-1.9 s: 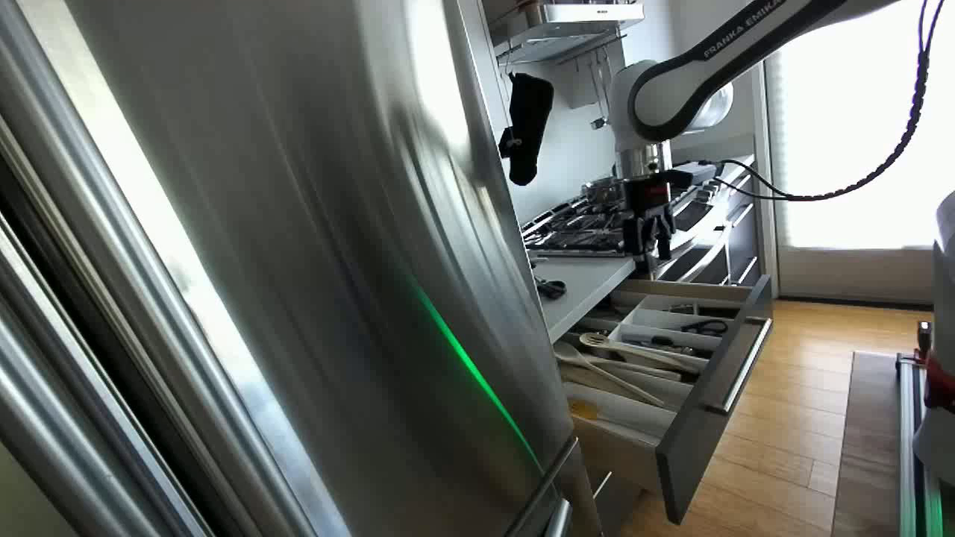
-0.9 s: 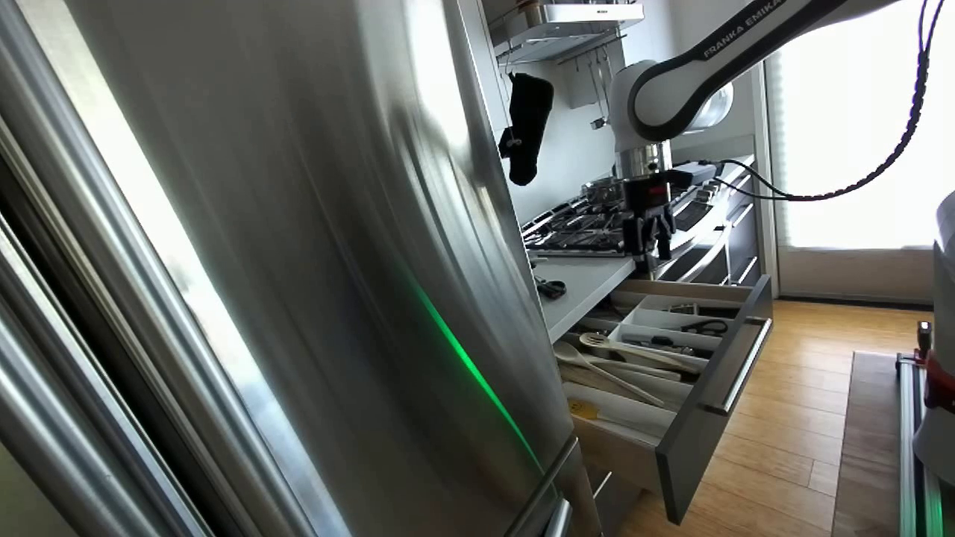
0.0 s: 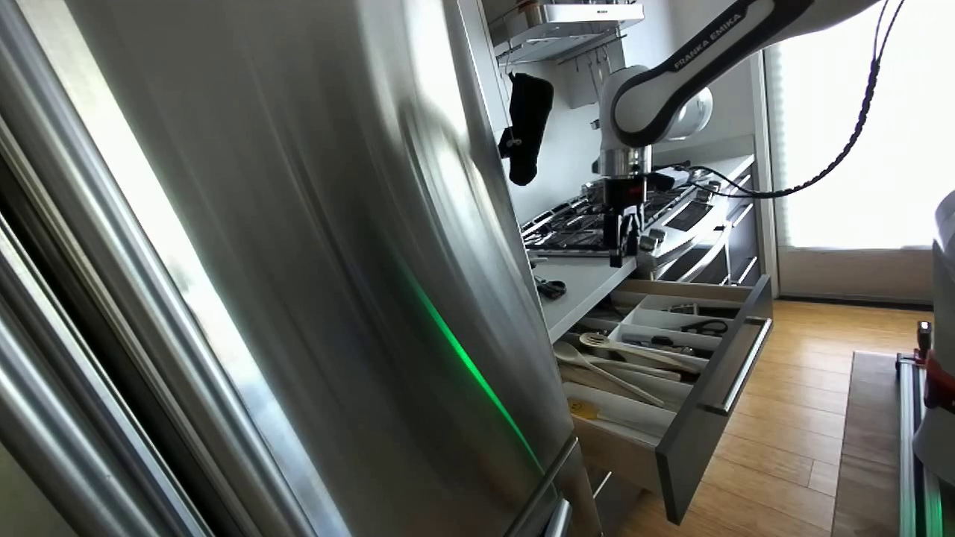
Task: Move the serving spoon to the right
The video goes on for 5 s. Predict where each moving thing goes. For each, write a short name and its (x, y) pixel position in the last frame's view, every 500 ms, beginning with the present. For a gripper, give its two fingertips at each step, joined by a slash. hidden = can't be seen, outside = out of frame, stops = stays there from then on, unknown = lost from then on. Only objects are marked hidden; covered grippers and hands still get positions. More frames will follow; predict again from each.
gripper: (632, 255)/(617, 267) (588, 254)/(588, 264) (575, 251)/(577, 262) (573, 248)/(574, 260) (557, 245)/(558, 257) (546, 247)/(548, 259) (542, 253)/(543, 263) (538, 260)/(539, 265) (538, 259)/(538, 261) (539, 256)/(539, 258) (541, 250)/(542, 251)

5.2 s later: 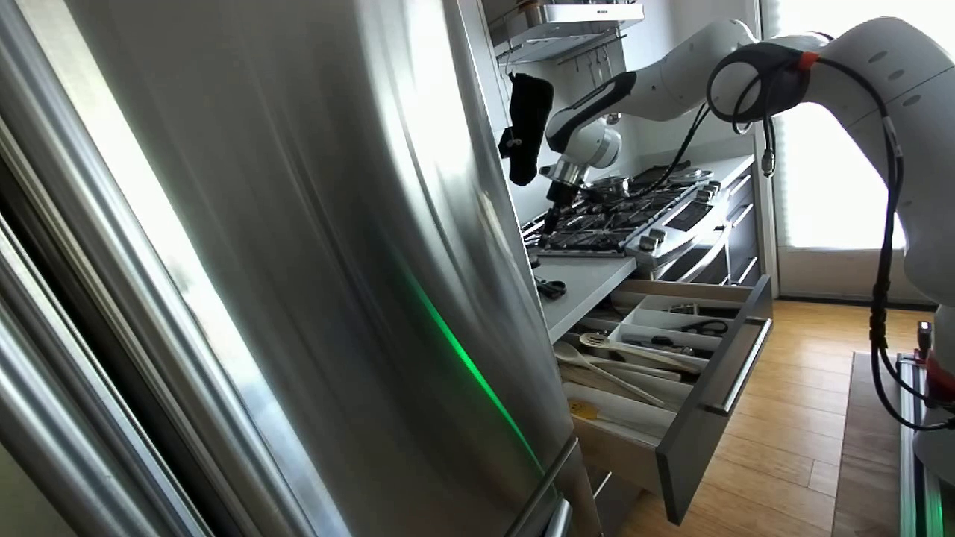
gripper: (541, 247)/(541, 248) (545, 249)/(545, 250) (547, 252)/(548, 253) (533, 248)/(535, 253) (520, 254)/(521, 257) (516, 261)/(517, 264) (514, 262)/(515, 265) (514, 262)/(516, 266) (515, 264)/(516, 266) (516, 259)/(516, 261) (519, 250)/(519, 251)

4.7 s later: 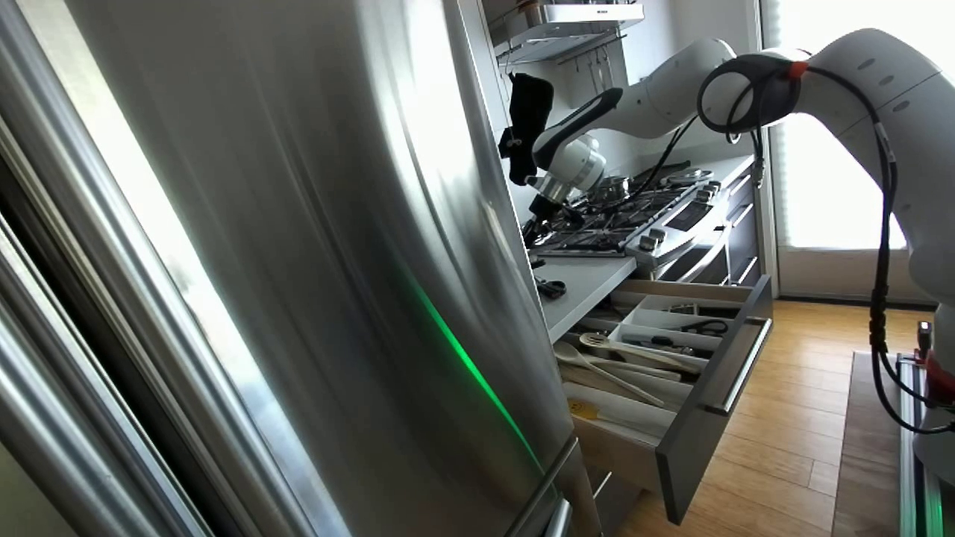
yellow serving spoon with white handle: hidden hidden hidden hidden (543, 274) hidden (545, 310) (561, 316) stops
gripper: (516, 256)/(516, 257) (521, 248)/(521, 249) (527, 243)/(528, 243) (528, 238)/(528, 237) (528, 235)/(528, 233) (531, 238)/(531, 237) (534, 242)/(535, 242) (539, 244)/(538, 244) (557, 243)/(548, 247) (571, 244)/(558, 250) (569, 248)/(555, 256)

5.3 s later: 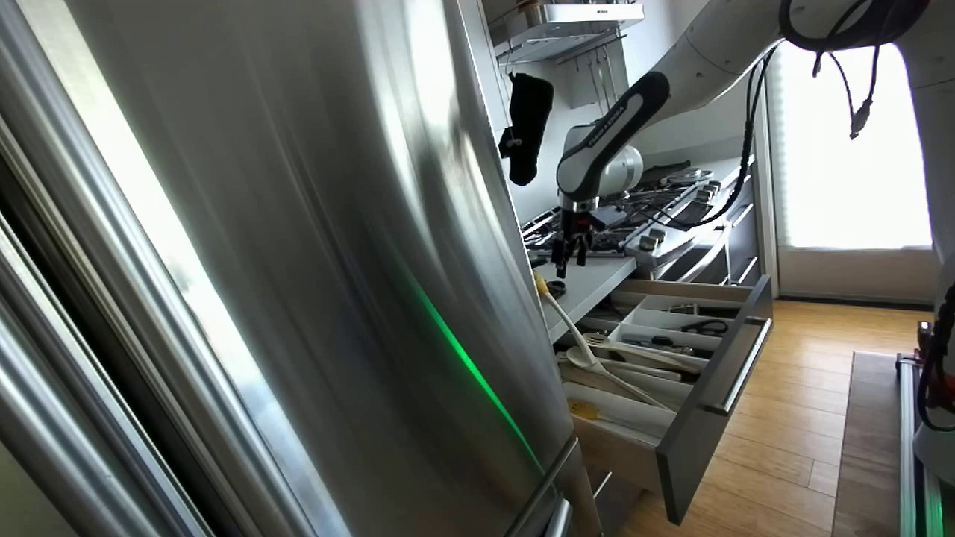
yellow serving spoon with white handle: (563, 316) (563, 316) (563, 315) (563, 315) (563, 315) (571, 294) (581, 270) (590, 246) (594, 237) (588, 243) (587, 250)
gripper: (579, 264)/(561, 276) (578, 290)/(556, 303) (576, 302)/(558, 314) (569, 307)/(556, 315) (566, 313)/(558, 318) (562, 312)/(558, 315) (576, 275)/(573, 279) (603, 246)/(600, 250) (604, 240)/(601, 244) (601, 240)/(599, 244) (595, 246)/(593, 250)

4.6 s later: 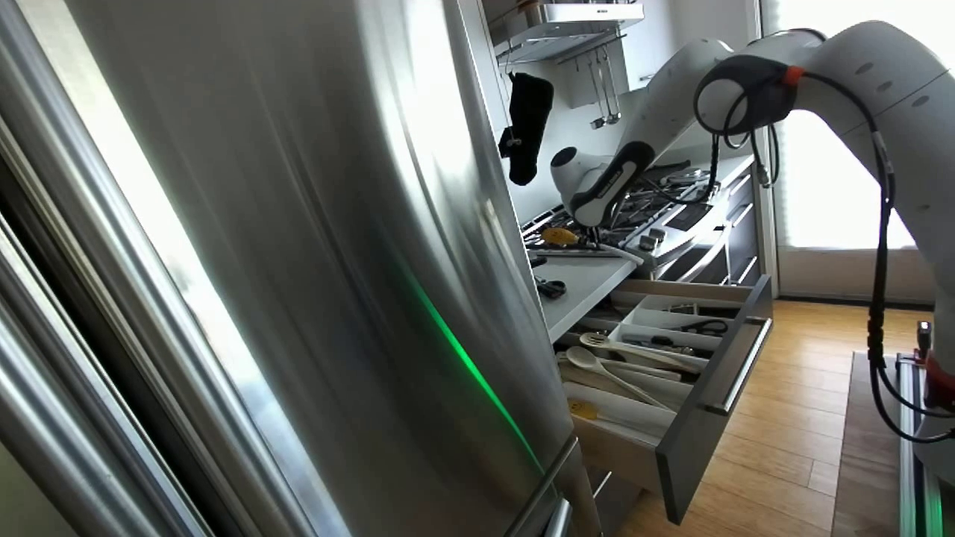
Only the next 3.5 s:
gripper: (598, 243)/(597, 247) (595, 247)/(593, 251) (596, 248)/(593, 257) (599, 241)/(591, 258) (595, 215)/(580, 232) (590, 191)/(572, 205) (599, 187)/(581, 201) (614, 193)/(596, 205)

